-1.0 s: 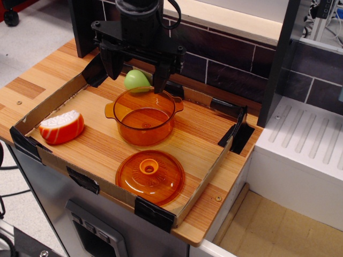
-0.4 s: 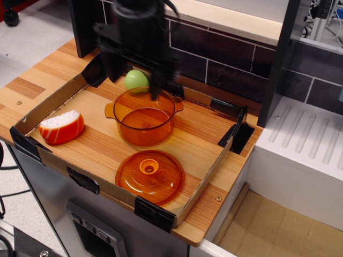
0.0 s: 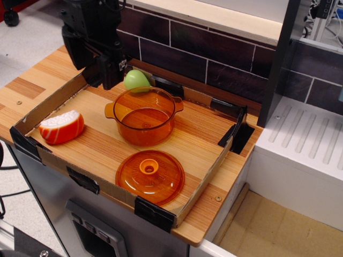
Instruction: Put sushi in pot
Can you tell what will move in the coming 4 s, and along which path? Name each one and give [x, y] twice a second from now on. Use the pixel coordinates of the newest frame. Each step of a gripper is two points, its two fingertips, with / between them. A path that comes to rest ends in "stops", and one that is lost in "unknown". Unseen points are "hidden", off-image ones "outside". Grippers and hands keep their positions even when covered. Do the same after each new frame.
orange and white salmon sushi: [62, 127] [62, 127] [62, 127] [60, 124] [63, 108] [118, 83] [150, 96] [146, 115] [159, 118]
black robot gripper: [82, 69]/[109, 88] [62, 94]/[83, 114] [50, 115]/[68, 135] [53, 119]/[70, 138] [54, 103]/[71, 120] [106, 79]/[129, 95] [137, 92]/[162, 109] [135, 101]/[163, 116] [137, 83]/[169, 98]

